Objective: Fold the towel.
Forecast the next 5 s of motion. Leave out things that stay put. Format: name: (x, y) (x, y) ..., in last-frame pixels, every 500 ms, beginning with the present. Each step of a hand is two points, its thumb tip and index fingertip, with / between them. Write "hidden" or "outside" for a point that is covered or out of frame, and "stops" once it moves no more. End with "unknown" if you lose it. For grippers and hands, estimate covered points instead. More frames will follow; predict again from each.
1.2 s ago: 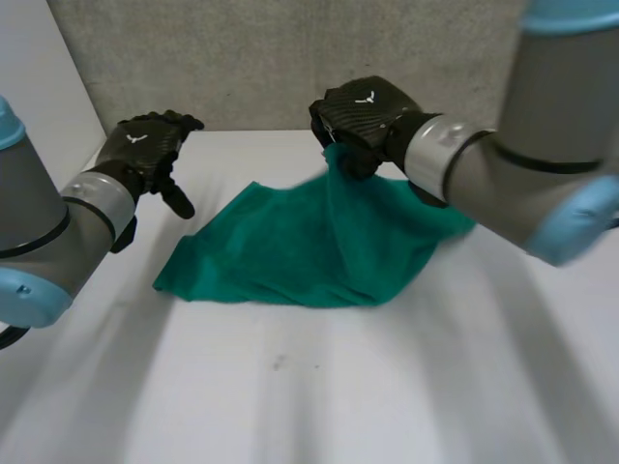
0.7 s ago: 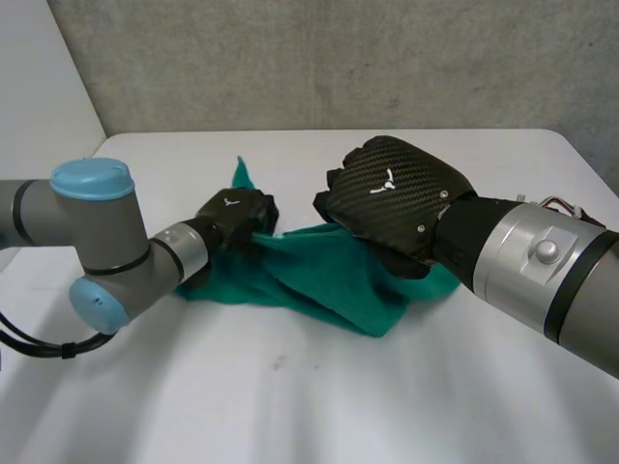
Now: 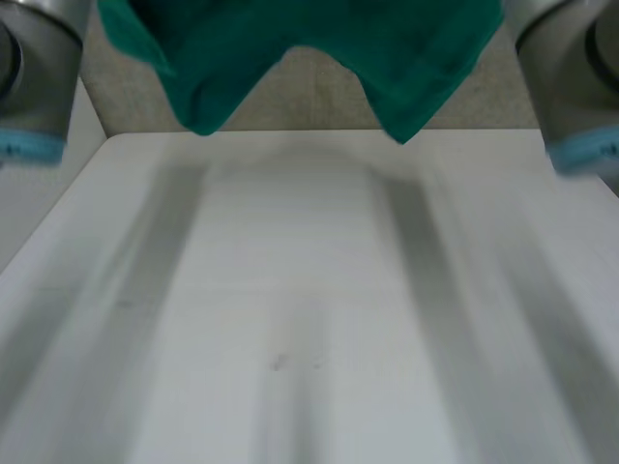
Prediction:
green towel: (300, 29) (318, 163) (329, 244) (328, 242) (323, 238) (321, 235) (335, 233) (342, 235) (341, 245) (341, 255) (345, 259)
left robot hand: outside outside (200, 259)/(215, 213) (199, 260)/(215, 215) (202, 268)/(219, 216) (203, 291)/(221, 229) (200, 312)/(216, 248) (219, 298)/(230, 246) (173, 275)/(189, 234) (151, 284)/(172, 232) (169, 309)/(190, 252)
right robot hand: outside outside (452, 319)/(439, 266) (456, 326)/(445, 282) (462, 291)/(452, 258) (488, 253)/(478, 228) (533, 243)/(525, 219) (548, 240)/(541, 218) (561, 255)/(548, 233) (559, 273)/(542, 249) (543, 285)/(525, 258)

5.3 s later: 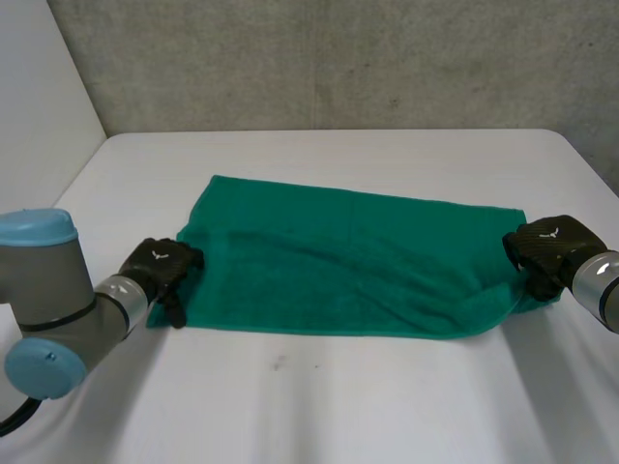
green towel: (347, 261) (348, 262) (348, 263) (352, 253) (356, 240) (357, 241) (367, 243) (391, 249) (347, 259) (341, 260) (335, 261)
left robot hand: (179, 324)/(201, 264) (166, 306)/(187, 255) (152, 288)/(174, 245) (167, 252)/(187, 201) (193, 215)/(209, 147) (189, 221)/(202, 145) (184, 228)/(194, 145) (187, 234)/(198, 149) (231, 229)/(247, 142) (259, 245)/(273, 163) (286, 261)/(299, 183)
right robot hand: (534, 292)/(516, 264) (538, 287)/(516, 257) (542, 281)/(517, 250) (527, 258)/(507, 214) (510, 233)/(499, 176) (531, 247)/(522, 206) (523, 245)/(510, 215) (423, 209)/(388, 166) (408, 271)/(374, 204) (395, 270)/(366, 202) (382, 270)/(359, 201)

